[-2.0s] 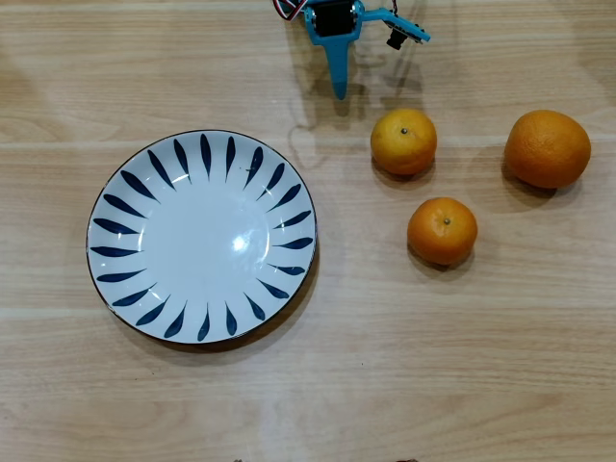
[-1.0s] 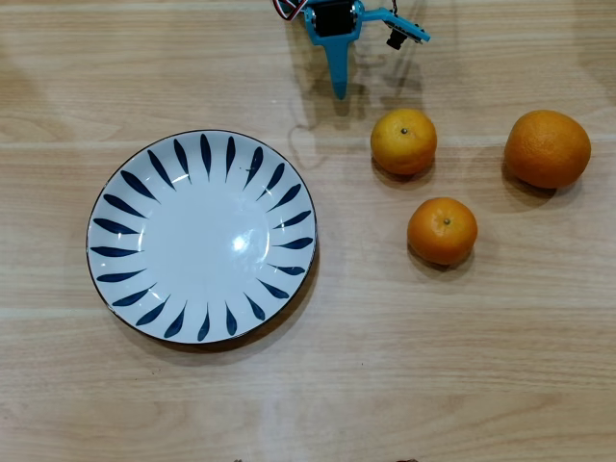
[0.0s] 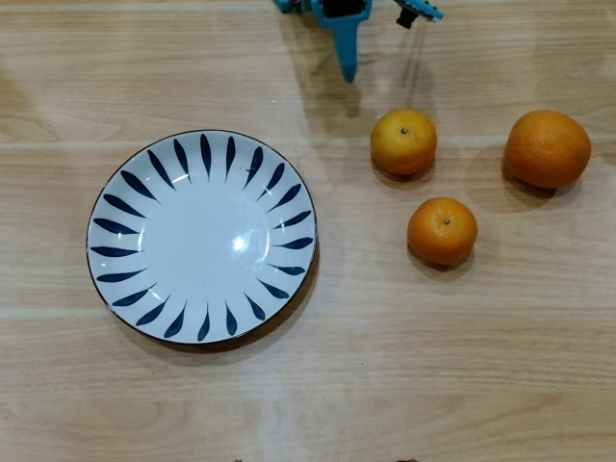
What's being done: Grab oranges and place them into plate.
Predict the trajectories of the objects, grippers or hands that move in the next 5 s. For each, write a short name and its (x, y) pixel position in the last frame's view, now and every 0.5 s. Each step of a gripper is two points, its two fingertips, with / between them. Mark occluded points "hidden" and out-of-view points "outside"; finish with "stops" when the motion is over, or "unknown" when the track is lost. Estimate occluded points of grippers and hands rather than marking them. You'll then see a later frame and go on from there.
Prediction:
yellowish orange: (403, 142) (403, 142) (403, 142) (403, 142) (403, 142) (406, 141) (409, 140) (413, 139) (345, 136) (277, 133) (235, 139)
gripper: (351, 83)/(351, 83) (421, 44)/(421, 44) (434, 77)/(434, 77) (434, 84)/(408, 94) (432, 118)/(391, 130) (432, 136)/(390, 147) (441, 127)/(395, 137) (442, 128)/(400, 136) (444, 128)/(409, 138) (323, 124)/(281, 129) (262, 153)/(222, 153)

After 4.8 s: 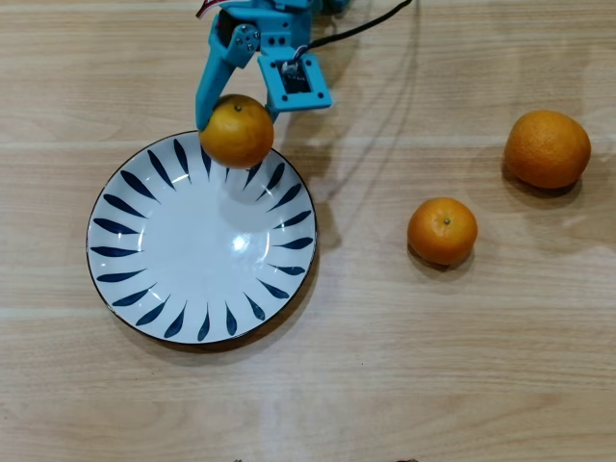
yellowish orange: (236, 131) (234, 151) (232, 174) (234, 180) stops
small orange: (442, 231) (442, 231) (442, 231) (442, 231) (442, 231) (442, 231) (442, 231) (442, 231) (442, 231) (443, 233) (453, 214)
gripper: (265, 132)/(223, 132) (259, 162)/(219, 162) (266, 161)/(215, 161) (340, 134)/(338, 135) (432, 92)/(431, 92) (474, 183)/(473, 183) (476, 201)/(446, 214) (469, 194)/(411, 214) (481, 223)/(426, 243) (472, 225)/(420, 241) (470, 227)/(437, 237)

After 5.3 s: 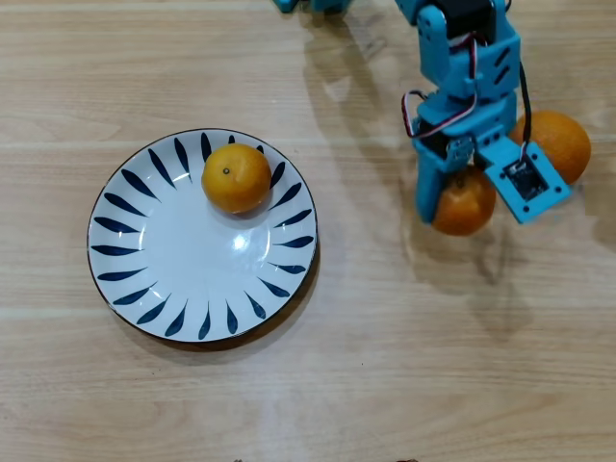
small orange: (459, 199) (333, 196) (216, 197) (139, 217) (135, 218) (141, 218) stops
gripper: (476, 201)/(442, 215) (354, 155)/(316, 163) (228, 211)/(187, 211) (147, 227)/(108, 224) (166, 213)/(107, 208) (256, 127)/(249, 128) (448, 93)/(448, 93) (540, 110)/(539, 110) (588, 93)/(587, 93) (593, 94)/(557, 118) (584, 125)/(547, 149)

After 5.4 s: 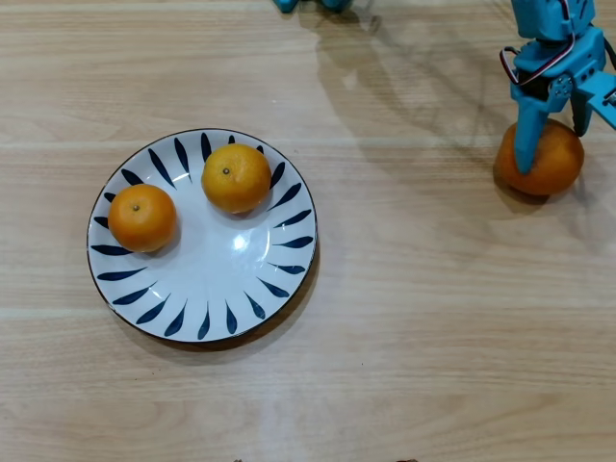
large orange: (540, 157) (542, 152) (545, 151) (546, 151) (545, 151) (542, 153) (539, 154) (534, 152) (486, 146) (345, 161) (247, 215)
gripper: (573, 134)/(534, 160) (550, 89)/(513, 110) (555, 101)/(515, 125) (557, 110)/(504, 142) (579, 118)/(527, 151) (589, 150)/(537, 184) (561, 151)/(506, 178) (556, 150)/(512, 170) (543, 146)/(501, 173) (397, 170)/(345, 191) (274, 226)/(212, 230)

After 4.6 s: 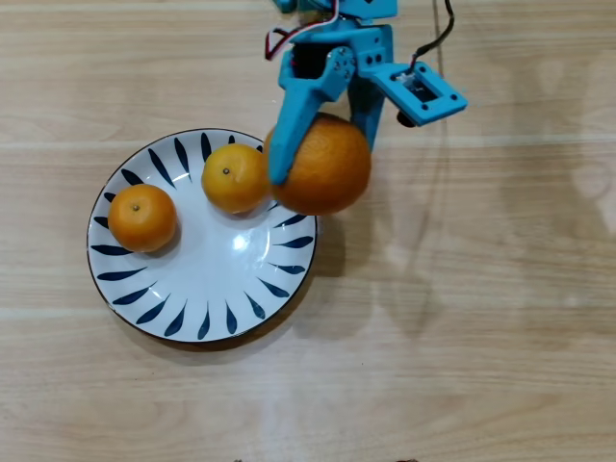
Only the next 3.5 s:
large orange: (317, 164) (230, 228) (214, 244) (210, 252) (215, 260) (226, 265) (232, 267) (232, 267)
gripper: (363, 177)/(309, 193) (269, 242)/(210, 248) (247, 259)/(191, 265) (250, 259)/(181, 263) (267, 260)/(173, 265) (305, 162)/(302, 162) (346, 115)/(346, 115) (335, 107)/(335, 107)

